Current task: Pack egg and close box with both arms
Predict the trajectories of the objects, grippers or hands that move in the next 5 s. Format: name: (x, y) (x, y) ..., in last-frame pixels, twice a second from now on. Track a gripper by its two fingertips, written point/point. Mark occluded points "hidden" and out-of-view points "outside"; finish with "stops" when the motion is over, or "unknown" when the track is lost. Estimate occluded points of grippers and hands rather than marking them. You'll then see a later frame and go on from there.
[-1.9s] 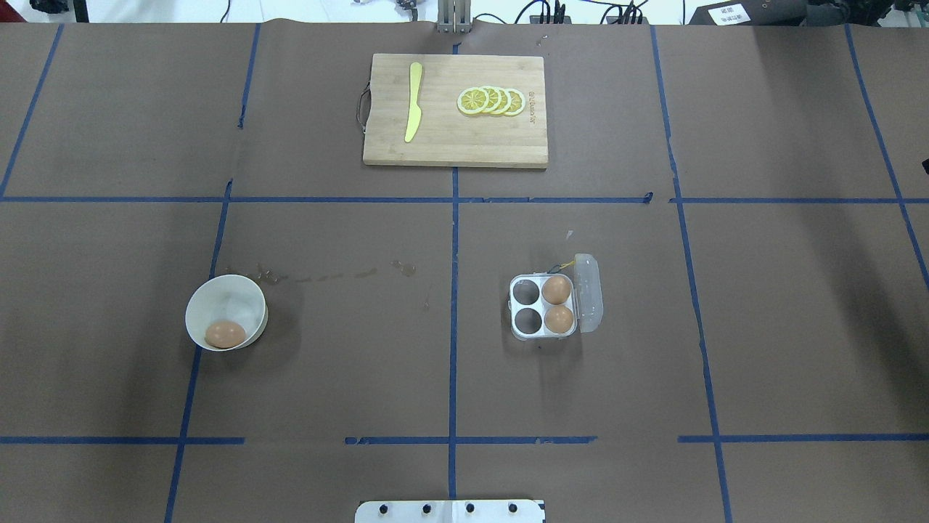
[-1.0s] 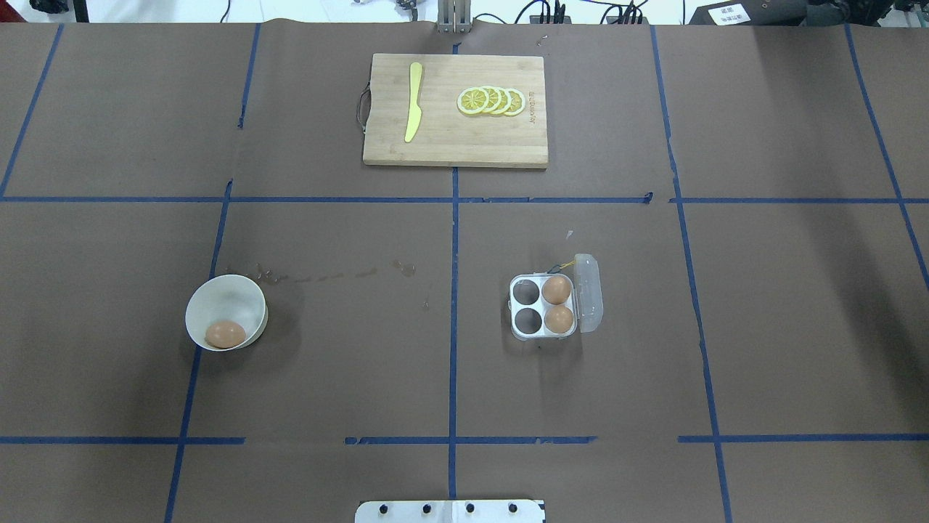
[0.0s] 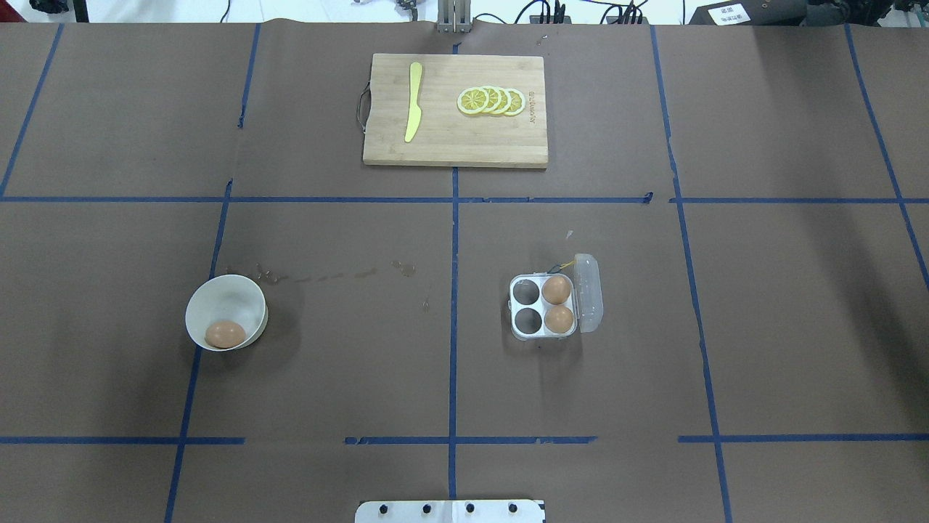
robot's left gripper: outside outside (63, 232)/(121, 211) (166, 269)/(219, 236) (188, 296)/(240, 264) (195, 319)/(249, 295) (193, 322)/(244, 301) (202, 317)/(251, 296) (202, 319)/(249, 299) (201, 321)/(248, 300) (201, 330)/(247, 308)

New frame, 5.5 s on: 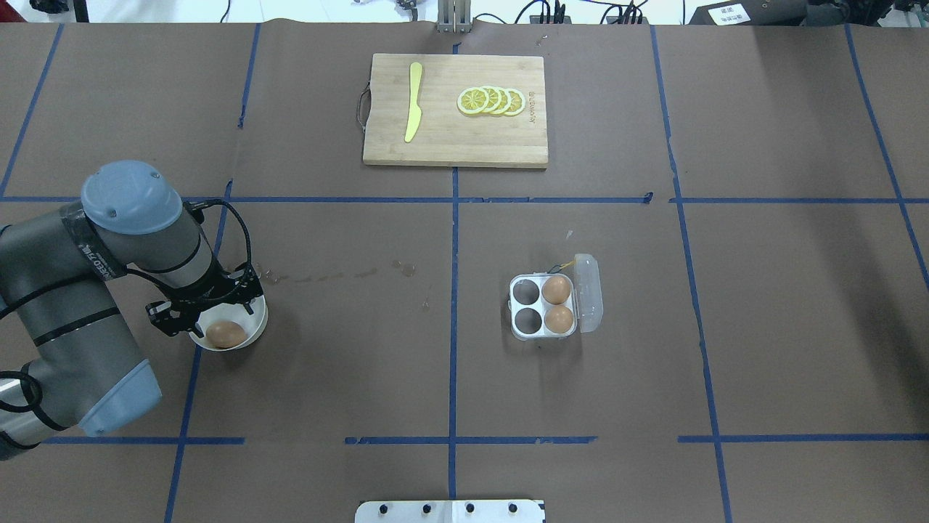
brown egg: (225, 334) (225, 334) (225, 334) (226, 334) (227, 334) (230, 335) (232, 330) (231, 331) (229, 330) (228, 317) (273, 291)
robot's left gripper: (202, 333)/(248, 313) (205, 337)/(249, 317) (206, 337)/(246, 319) (206, 337)/(246, 319) (207, 337)/(243, 321) (210, 338)/(243, 324) (208, 339)/(249, 322) (215, 341)/(249, 326) (218, 341)/(246, 329) (211, 332)/(241, 319) (257, 302)/(287, 288)

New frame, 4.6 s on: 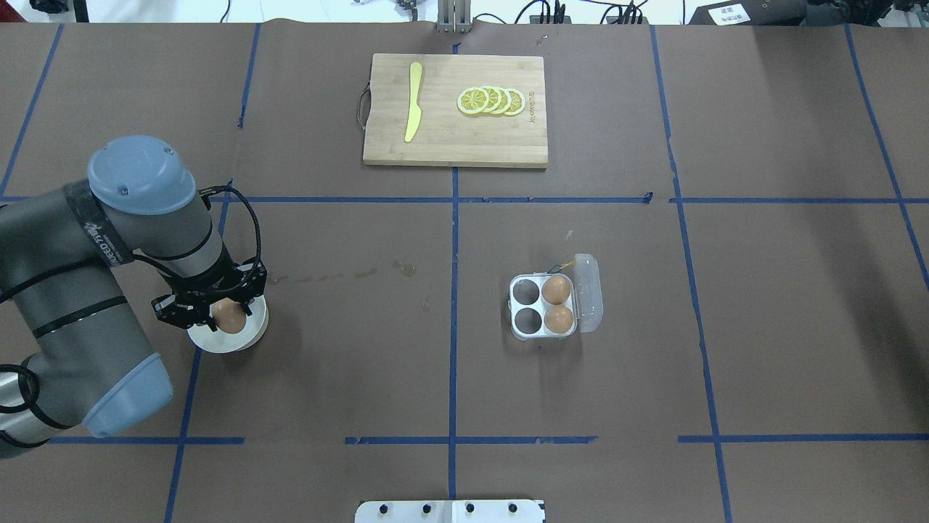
brown egg: (228, 314) (295, 281) (381, 250) (449, 259) (497, 287) (526, 302) (530, 311) stops
robot's left gripper: (216, 326)/(246, 312) (281, 292)/(311, 278) (371, 255)/(399, 243) (435, 262)/(464, 256) (490, 286)/(518, 284) (513, 301)/(541, 300) (515, 307)/(543, 306) (518, 315)/(546, 315) (517, 318)/(546, 317) (508, 317)/(554, 317) (507, 311)/(556, 310)
robot's right gripper: outside outside outside (919, 192)/outside (914, 193)/outside (912, 194)/outside stops

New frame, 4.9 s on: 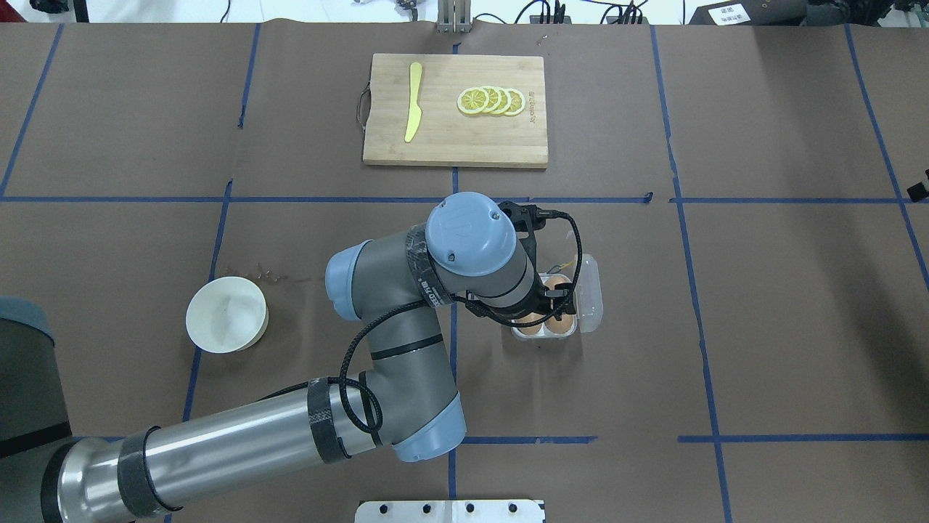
robot's left gripper: (507, 315)/(556, 314) (458, 279)/(505, 277) (331, 205)/(376, 209) (211, 146)/(254, 157) (161, 137)/(204, 151) (159, 137)/(202, 151) (152, 138)/(194, 153) (77, 128)/(119, 150) outside outside outside
robot's right gripper: (909, 193)/outside (859, 192)/(903, 191) (778, 215)/(797, 219) (681, 267)/(681, 267) (611, 283)/(611, 283) (592, 269)/(592, 269) (585, 265)/(585, 265) (684, 224)/(684, 224) (816, 211)/(831, 210) (917, 188)/outside outside

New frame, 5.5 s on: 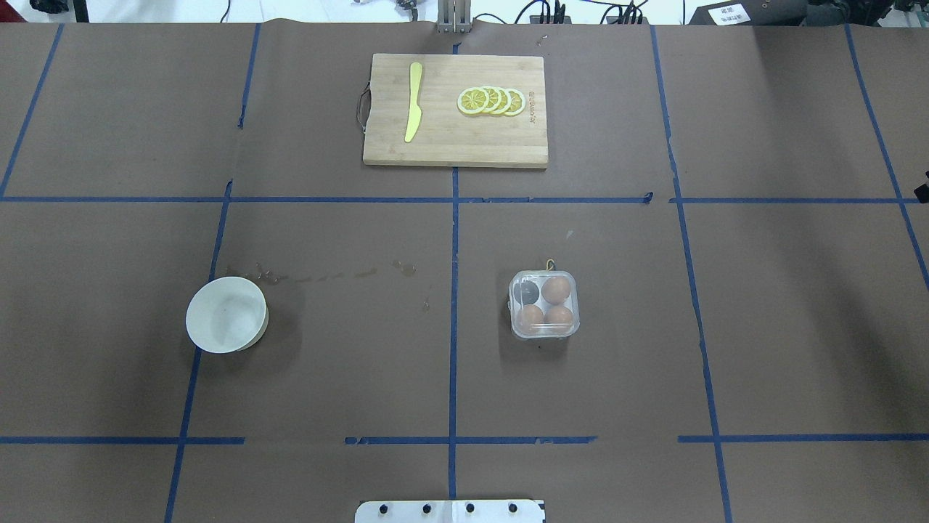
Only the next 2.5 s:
robot's right gripper: (919, 194)/outside outside outside outside outside outside

